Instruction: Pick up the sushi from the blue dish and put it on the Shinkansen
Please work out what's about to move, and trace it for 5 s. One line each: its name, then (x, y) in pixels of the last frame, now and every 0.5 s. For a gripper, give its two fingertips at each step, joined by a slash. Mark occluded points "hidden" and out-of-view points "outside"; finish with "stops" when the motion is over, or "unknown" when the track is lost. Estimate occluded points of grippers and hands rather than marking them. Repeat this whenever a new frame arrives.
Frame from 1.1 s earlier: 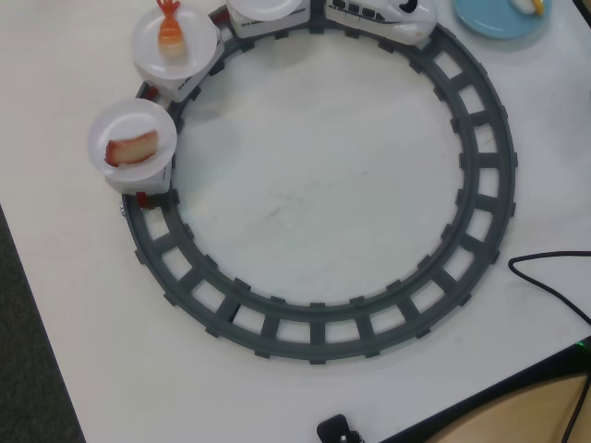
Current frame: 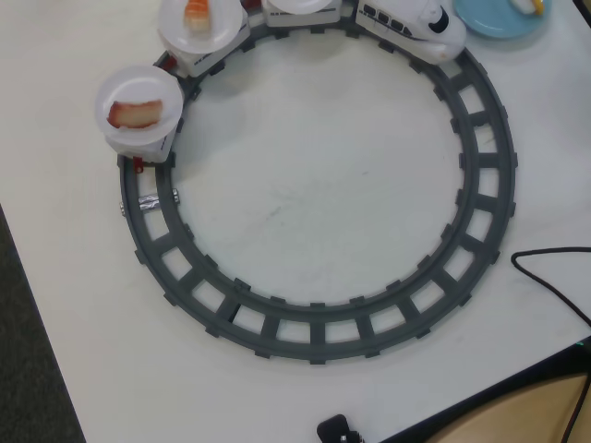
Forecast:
yellow egg sushi: (527, 3) (527, 3) (527, 3) (527, 3) (526, 4) (523, 5) (522, 6) (524, 3) hidden (551, 46) (547, 54)
white Shinkansen toy train: (260, 38) (272, 33) (285, 30) (298, 28) (311, 27) (324, 27) (338, 27) (350, 29) (363, 32) (376, 36) (388, 41)
orange shrimp sushi: (197, 6) (211, 1) (225, 0) (240, 0) hidden hidden hidden hidden hidden hidden hidden
red-edged fish sushi: (135, 114) (139, 98) (146, 81) (154, 67) (163, 53) (173, 39) (184, 27) (197, 17) (211, 8) (227, 2) (242, 0)

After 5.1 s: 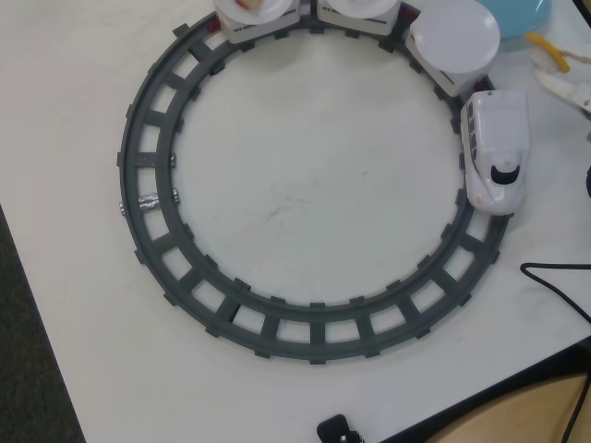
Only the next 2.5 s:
yellow egg sushi: (546, 55) (505, 68) (494, 62) (496, 59) (498, 74) (499, 82)
white Shinkansen toy train: (391, 42) (402, 50) (413, 58) (422, 66) (432, 76) (438, 81)
orange shrimp sushi: hidden hidden hidden (416, 1) (434, 5) (444, 6)
white robot gripper: (535, 72)/(554, 50) (500, 86)/(511, 58) (490, 79)/(501, 48) (488, 69)/(500, 41) outside outside

